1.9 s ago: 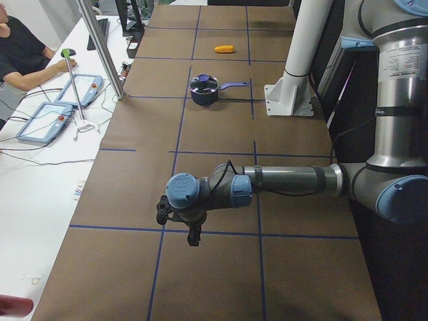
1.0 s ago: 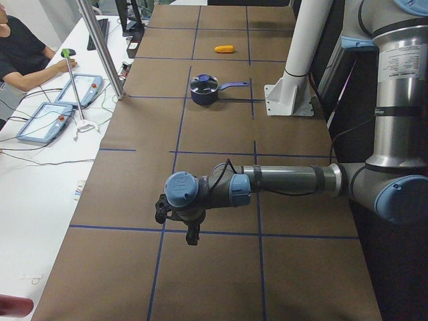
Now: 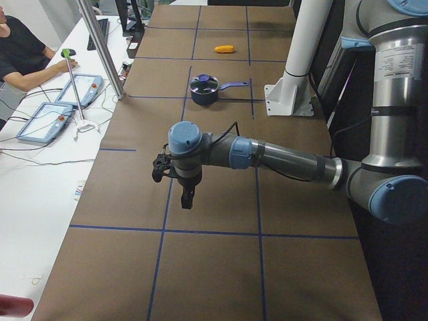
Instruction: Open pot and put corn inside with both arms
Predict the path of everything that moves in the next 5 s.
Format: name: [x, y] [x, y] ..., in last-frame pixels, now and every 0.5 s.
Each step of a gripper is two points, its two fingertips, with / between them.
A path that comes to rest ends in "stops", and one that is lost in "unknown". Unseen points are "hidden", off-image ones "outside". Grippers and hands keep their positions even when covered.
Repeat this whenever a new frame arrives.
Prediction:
robot's left gripper: [191, 197]/[196, 175] [205, 148]/[207, 130] [212, 113]/[212, 98] [208, 89]/[208, 77] [201, 73]/[201, 62] [201, 75]/[200, 65] [204, 80]/[203, 70] [205, 83]/[205, 74] [206, 84]/[205, 74] [205, 85]/[205, 76] [205, 79]/[205, 72]

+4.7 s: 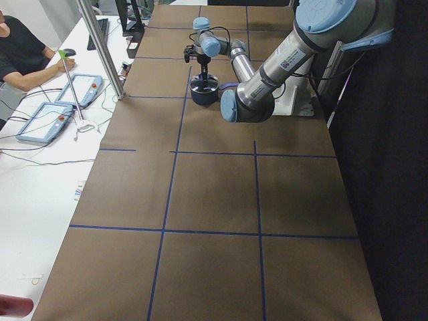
glass pot lid with blue knob: [204, 83] [204, 88] [203, 93] [205, 100] [207, 110] [208, 113] [207, 122] [207, 128] stops
robot's left gripper: [205, 84]/[205, 77] [205, 78]/[205, 71] [205, 87]/[205, 79] [207, 102]/[207, 94] [209, 110]/[209, 102] [210, 118]/[210, 110] [208, 125]/[208, 117] [208, 129]/[208, 121] [208, 129]/[208, 117] [208, 124]/[208, 112] [207, 119]/[207, 106]
robot's right gripper: [211, 0]/outside [211, 0]/outside [208, 0]/outside [207, 1]/outside [202, 10]/[204, 7] [204, 20]/[207, 17] [206, 29]/[209, 25] [207, 32]/[210, 28] [208, 35]/[211, 30] [213, 41]/[215, 36] [220, 48]/[222, 43]

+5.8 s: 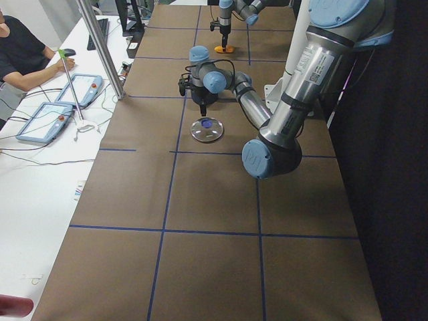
yellow corn cob: [224, 49] [224, 49] [219, 50] [213, 50] [208, 57] [204, 71] [204, 78] [204, 84] [204, 91] stops
robot's left gripper: [202, 117]/[201, 104] [197, 126]/[197, 112] [188, 146]/[191, 131] [178, 170]/[184, 153] [173, 187]/[180, 169] [169, 201]/[177, 182] [170, 204]/[177, 185] [169, 204]/[177, 185] [169, 205]/[176, 185] [172, 220]/[178, 198] [184, 241]/[188, 217]
robot's right gripper: [225, 52]/[226, 46] [225, 51]/[225, 48] [223, 48]/[224, 46] [215, 50]/[215, 48] [209, 57]/[209, 54] [204, 73]/[205, 70] [205, 80]/[207, 77] [205, 80]/[207, 75] [203, 78]/[206, 71] [200, 63]/[203, 56] [199, 44]/[200, 37]

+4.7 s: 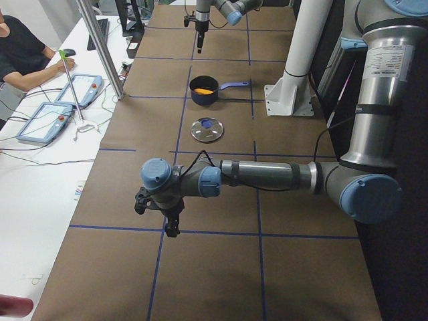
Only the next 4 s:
robot's left gripper: [177, 232]/[182, 209] [184, 240]/[188, 216] stops
robot's right gripper: [200, 54]/[201, 48] [199, 38]/[200, 32] [203, 24]/[202, 19] [208, 12]/[206, 8] [213, 5]/[212, 1] stops

